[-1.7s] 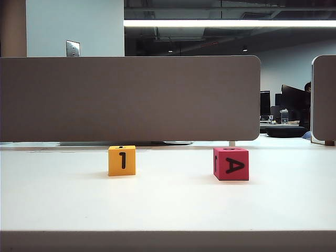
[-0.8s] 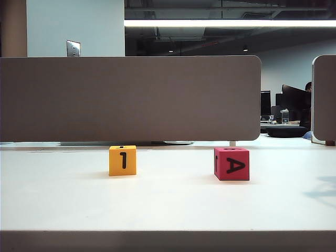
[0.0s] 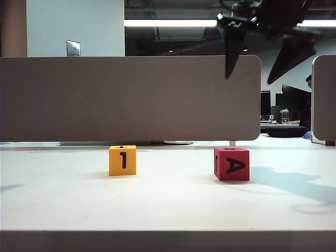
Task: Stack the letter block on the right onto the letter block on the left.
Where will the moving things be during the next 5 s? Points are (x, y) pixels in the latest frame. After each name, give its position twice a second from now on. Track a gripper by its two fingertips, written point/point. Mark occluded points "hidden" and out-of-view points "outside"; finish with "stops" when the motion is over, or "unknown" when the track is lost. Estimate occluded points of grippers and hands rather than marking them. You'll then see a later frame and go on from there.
red letter A block: (232, 164) (232, 164) (232, 164) (233, 164) (219, 131) (161, 110) (134, 116) (124, 128) (122, 134) stops
robot's right gripper: (229, 76)/(271, 80) (211, 120)/(253, 123) (213, 154)/(255, 154) (218, 163)/(247, 163) (207, 131)/(228, 132) (149, 105)/(169, 108) (119, 115)/(141, 117) (111, 130)/(134, 133) (104, 136)/(136, 140) (119, 106)/(151, 111) (186, 90)/(187, 90)

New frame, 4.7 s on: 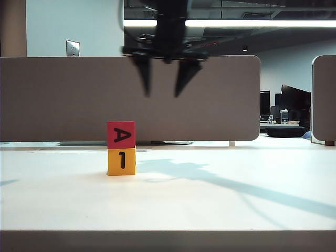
robot's right gripper: (148, 99)/(176, 99) (197, 43)/(197, 43) outside outside outside outside outside outside (335, 91)/outside (335, 91)/outside outside

